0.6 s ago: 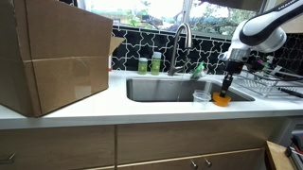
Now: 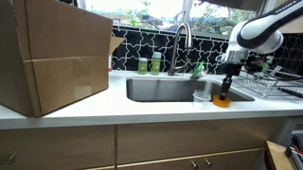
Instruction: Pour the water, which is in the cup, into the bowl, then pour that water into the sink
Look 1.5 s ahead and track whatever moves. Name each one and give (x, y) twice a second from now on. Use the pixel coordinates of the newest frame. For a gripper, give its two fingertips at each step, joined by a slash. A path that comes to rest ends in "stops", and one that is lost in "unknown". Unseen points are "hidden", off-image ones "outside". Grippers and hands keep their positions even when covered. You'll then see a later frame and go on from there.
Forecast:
gripper: (222, 100)/(222, 100) (221, 98)/(221, 99) (220, 88)/(221, 91) (223, 71)/(219, 71)

